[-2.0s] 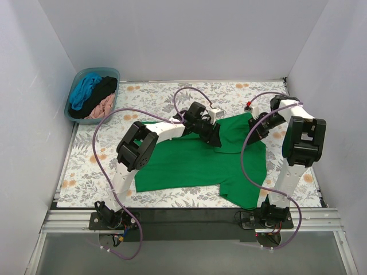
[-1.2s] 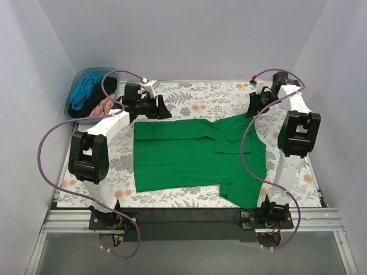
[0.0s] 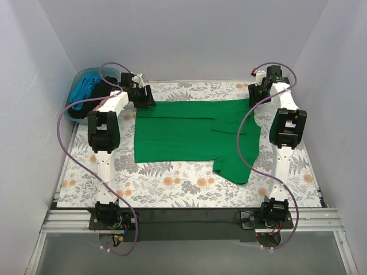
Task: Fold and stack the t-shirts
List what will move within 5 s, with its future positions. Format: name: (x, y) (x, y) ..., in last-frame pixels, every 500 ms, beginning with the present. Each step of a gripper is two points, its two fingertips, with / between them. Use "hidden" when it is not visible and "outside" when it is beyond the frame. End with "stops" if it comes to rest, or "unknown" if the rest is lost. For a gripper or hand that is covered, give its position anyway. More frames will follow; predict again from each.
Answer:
robot's left gripper: (147, 107)/(156, 105) (139, 112)/(149, 114) (137, 147)/(144, 152) (134, 150)/(143, 155) (134, 151)/(141, 156) (138, 156)/(142, 163) (140, 161)/(140, 164) (138, 163)/(139, 164) (140, 142)/(141, 144) (139, 157)/(141, 164) (139, 162)/(139, 164)
robot's right gripper: (250, 105)/(259, 103) (252, 115)/(260, 107) (245, 177)/(248, 170) (245, 184)/(248, 176) (246, 180)/(246, 180) (244, 170)/(244, 170) (247, 169)/(247, 169) (251, 162)/(251, 162) (251, 136)/(251, 136) (250, 140)/(250, 140) (250, 141)/(250, 141)

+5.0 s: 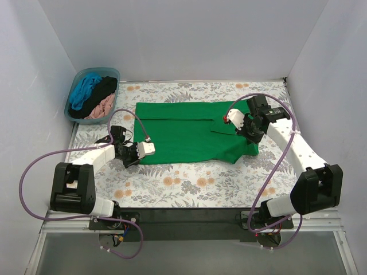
green t-shirt: (196, 131) (196, 129) (196, 124) (196, 123) (196, 123) (196, 123) (196, 123) (196, 123) (196, 123) (196, 128) (197, 139)
robot's left gripper: (139, 162)/(139, 164) (140, 151)/(140, 152) (141, 133)/(141, 135) (139, 131)/(139, 132) (138, 131)/(138, 132) (137, 131)/(138, 132) (136, 131)/(139, 134) (127, 127)/(136, 131) (132, 140)/(142, 141) (134, 148)/(135, 148) (130, 146)/(137, 148)
robot's right gripper: (250, 141)/(250, 141) (251, 133)/(251, 133) (248, 112)/(248, 112) (243, 107)/(243, 107) (242, 107)/(242, 107) (242, 109)/(242, 109) (239, 111)/(242, 107) (258, 121)/(264, 117) (249, 133)/(253, 132) (255, 143)/(255, 143) (250, 139)/(254, 137)

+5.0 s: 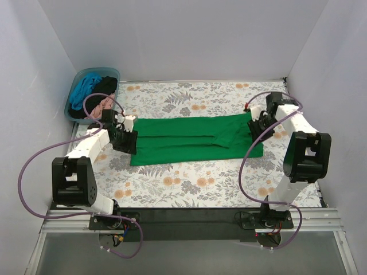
robot's left gripper: (128, 151)/(136, 153) (144, 139)/(151, 142) (210, 134)/(211, 141) (227, 142)/(227, 148) (227, 145)/(226, 151) (228, 144)/(228, 147) (228, 143)/(228, 148) (228, 143)/(228, 149) (227, 140)/(227, 142) (219, 129)/(219, 131) (211, 122)/(213, 126)
robot's right gripper: (253, 145)/(257, 143) (228, 148)/(230, 147) (247, 147)/(249, 147) (253, 148)/(254, 148) (252, 150)/(254, 150) (252, 150)/(254, 150) stops

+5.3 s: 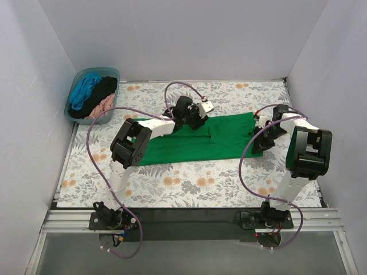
green t-shirt: (197, 139) (196, 136) (195, 134) (190, 137) (188, 137) (191, 140) (195, 143) (196, 143) (195, 135) (193, 131) (193, 130)
robot's left gripper: (202, 119)/(205, 124) (193, 124)/(196, 128) (147, 132)/(150, 134) (150, 165)/(153, 168) (162, 142)/(165, 145) (163, 151)/(165, 154) (176, 165)/(178, 168) (180, 131)/(183, 132) (176, 126)/(179, 126) (169, 116)/(174, 116) (160, 128)/(166, 139)
robot's right gripper: (253, 153)/(254, 153) (255, 148)/(256, 148) (251, 114)/(251, 114) (228, 98)/(231, 96) (223, 114)/(223, 114) (219, 116)/(219, 116) (209, 109)/(209, 109) (211, 110)/(211, 110) (206, 120)/(206, 120) (205, 112)/(209, 111) (223, 115)/(231, 100)

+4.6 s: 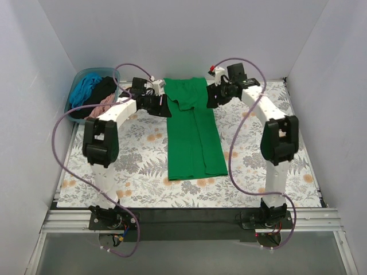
green t-shirt: (193, 130) (193, 130) (193, 130) (193, 130) (193, 130) (193, 130) (193, 128) (193, 126) (193, 121) (192, 117) (192, 117)
robot's left gripper: (165, 115)/(172, 116) (165, 150)/(169, 163) (173, 173)/(174, 184) (175, 171)/(176, 181) (174, 173)/(175, 183) (175, 176)/(175, 178) (170, 182)/(171, 184) (170, 151)/(171, 153) (168, 131)/(169, 133) (168, 118)/(169, 120) (162, 112)/(168, 119)
robot's right gripper: (207, 107)/(215, 103) (223, 143)/(226, 129) (223, 173)/(221, 164) (224, 177)/(221, 166) (221, 173)/(220, 170) (220, 171)/(220, 171) (221, 181)/(221, 181) (220, 158)/(220, 158) (217, 135)/(217, 135) (213, 120)/(213, 120) (214, 117)/(216, 105)

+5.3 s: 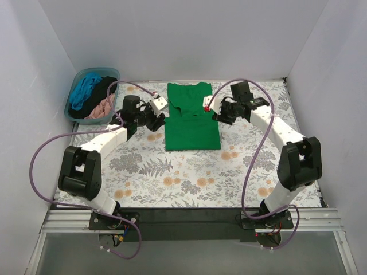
green t-shirt: (192, 117) (192, 117) (192, 117) (189, 121) (187, 132) (186, 146) (182, 144) (183, 157) (185, 170) stops
robot's left gripper: (161, 116)/(166, 123) (170, 142)/(174, 150) (171, 143)/(173, 150) (171, 147)/(172, 149) (168, 162)/(168, 164) (164, 163)/(164, 165) (158, 136)/(159, 137) (161, 153)/(161, 155) (169, 151)/(171, 158) (182, 151)/(184, 159) (186, 156)/(186, 158)
robot's right gripper: (219, 121)/(220, 113) (217, 148)/(217, 140) (216, 151)/(216, 144) (217, 148)/(217, 148) (220, 161)/(220, 161) (216, 155)/(216, 155) (204, 131)/(204, 131) (208, 151)/(208, 151) (201, 143)/(202, 140) (192, 146)/(192, 146) (189, 150)/(189, 150)

